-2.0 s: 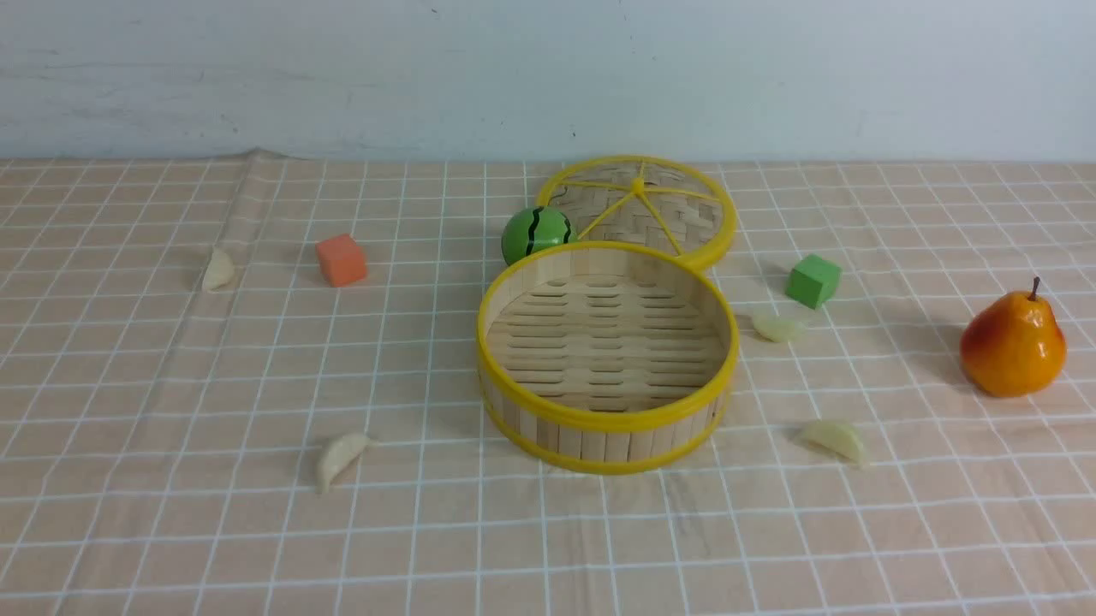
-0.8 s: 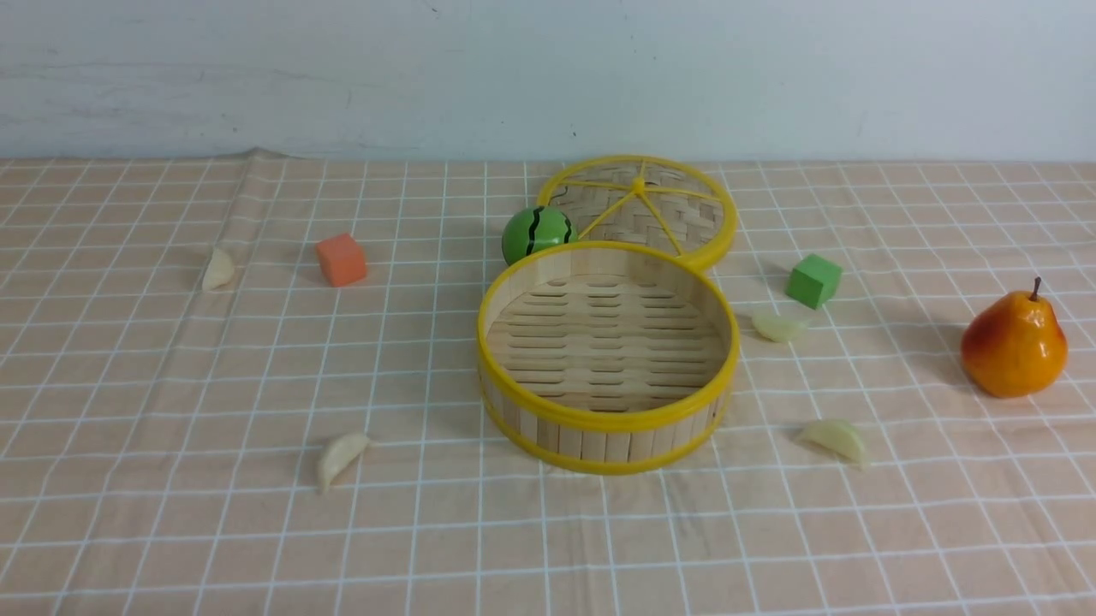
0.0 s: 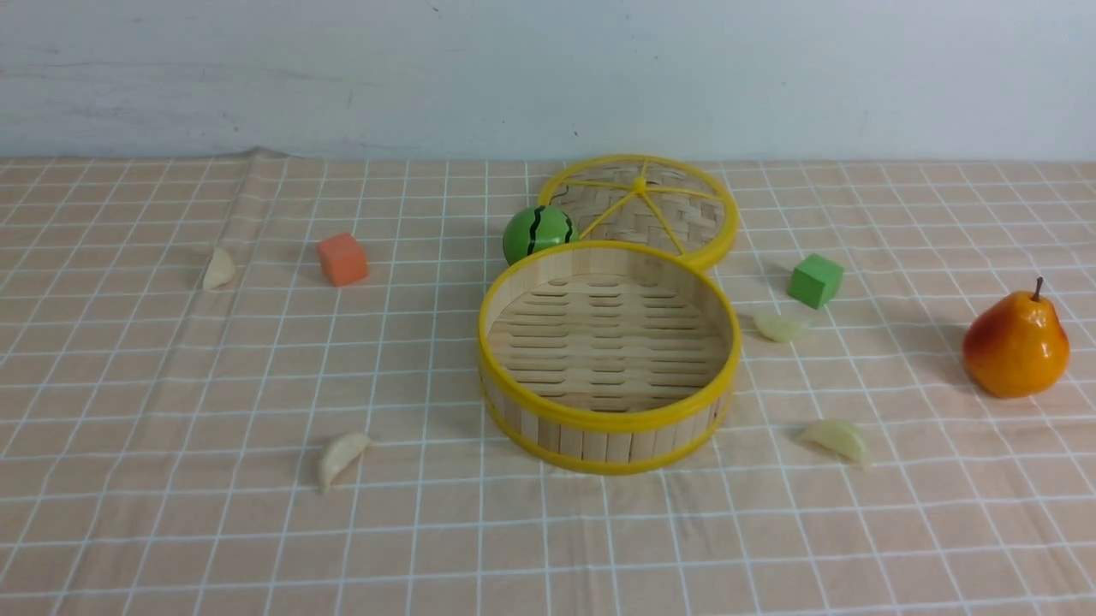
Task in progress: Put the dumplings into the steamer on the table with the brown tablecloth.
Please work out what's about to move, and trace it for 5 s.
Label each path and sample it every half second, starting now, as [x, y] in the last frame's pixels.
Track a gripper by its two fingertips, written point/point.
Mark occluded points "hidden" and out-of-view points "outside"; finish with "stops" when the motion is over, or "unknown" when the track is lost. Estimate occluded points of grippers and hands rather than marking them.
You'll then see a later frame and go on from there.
white dumpling: [217, 269] [217, 269] [217, 269] [217, 269] [217, 269] [220, 271] [226, 241] [385, 234] [548, 310] [555, 318] [555, 318]
robot's left gripper: outside outside [140, 309]/[140, 309] [190, 176]/[192, 175] [179, 223]/[235, 207] [213, 259]/[229, 253] [217, 225]/[234, 219] [395, 221]/[412, 215] [559, 292]/[577, 294] [491, 221]/[555, 232] [304, 359]/[362, 371]
robot's right gripper: outside outside [1083, 489]/[1085, 489] [941, 579]/[944, 577] [941, 556]/[945, 553] [930, 523]/[934, 519] [927, 519]/[932, 515] [923, 515]/[930, 509] [912, 510]/[921, 504] [907, 512]/[917, 504] [899, 516]/[910, 509]

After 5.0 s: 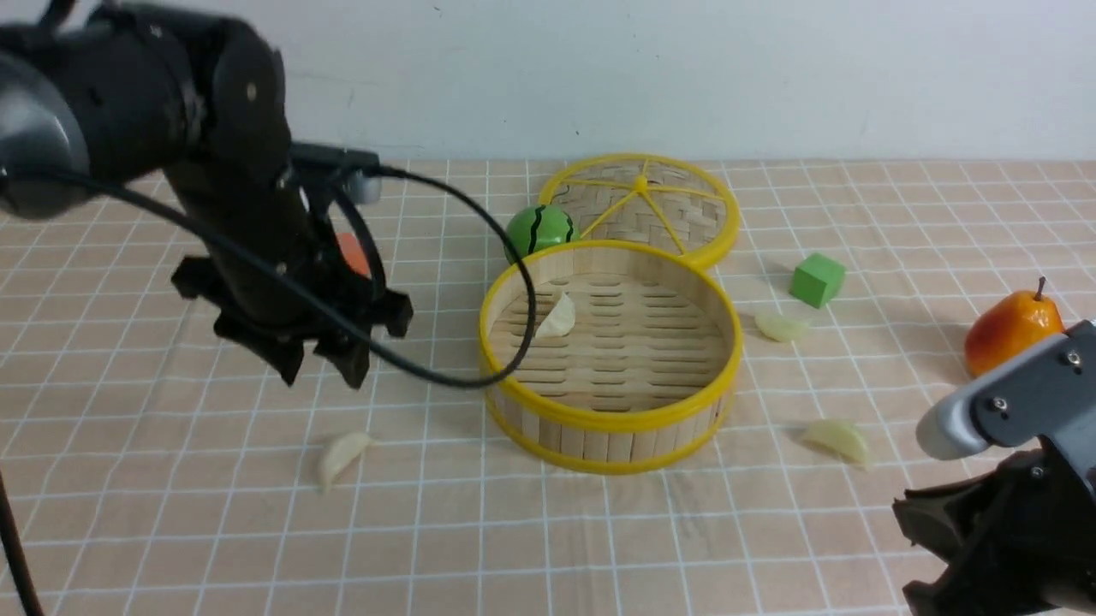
white dumpling: [342, 457] [341, 460] [434, 339] [533, 371] [560, 388] stops
pale green dumpling: [778, 327] [778, 327] [778, 327] [778, 327] [778, 327] [778, 327] [778, 327] [778, 328] [779, 332] [683, 260] [638, 306]
robot's left gripper: [304, 359]/[362, 371] [336, 446]/[363, 454] [389, 341]/[418, 345] [543, 353]/[570, 357] [526, 281]/[578, 294] [251, 238]/[251, 238] outside outside outside [147, 612]/[147, 612] outside
robot's right gripper: [899, 516]/[910, 509] [894, 529]/[907, 522] [890, 522]/[904, 514] [888, 521]/[904, 511] [887, 521]/[905, 511] [873, 545]/[894, 534] [814, 342]/[883, 327] [736, 323]/[787, 305] [761, 326]/[780, 319] [644, 262]/[661, 260] [626, 276]/[683, 263]

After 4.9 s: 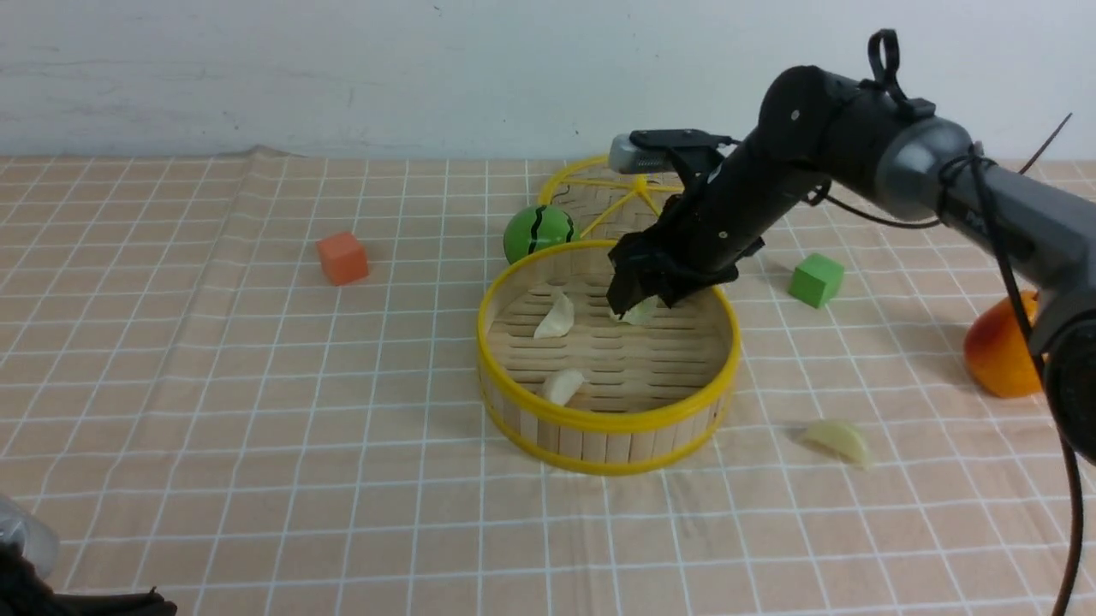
pale green dumpling: [836, 441] [836, 441] [843, 441] hidden [640, 345] [628, 362] [618, 375] stops
robot's left gripper: outside outside outside outside outside outside [181, 578]/[191, 584] [199, 481]/[211, 485] stops
robot's right gripper: [615, 301]/[662, 293] [800, 275]/[859, 257] [807, 446]/[850, 431] [795, 364]/[821, 355] [618, 372]/[639, 362] [667, 280]/[712, 246] outside outside outside outside outside

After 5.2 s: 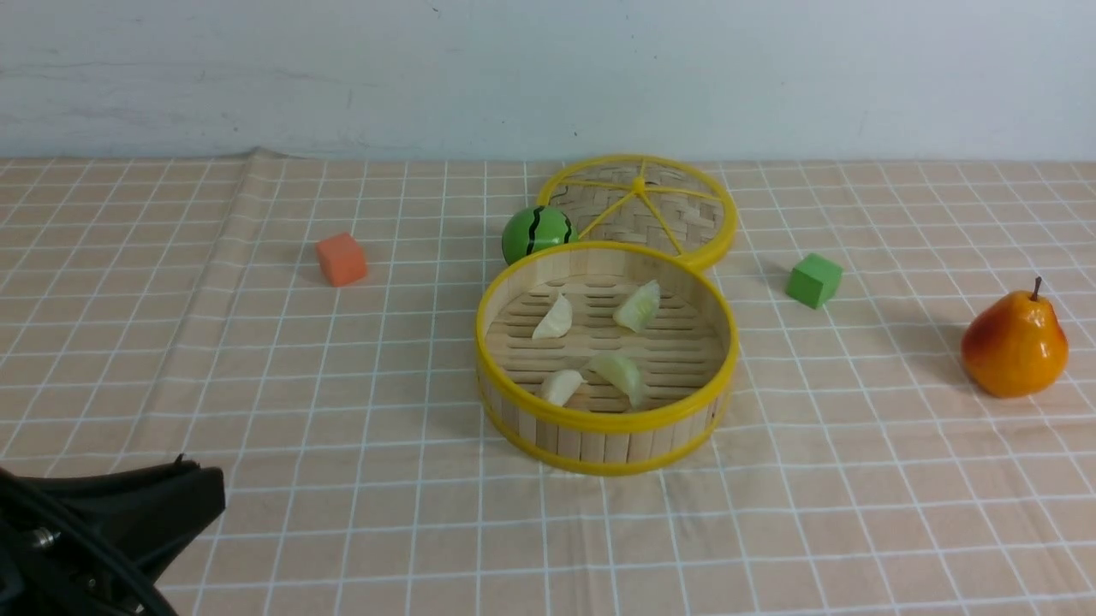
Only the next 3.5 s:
robot's left gripper: [196, 485]/[213, 491] [195, 485]/[214, 492] [149, 533]/[169, 543] outside outside stops

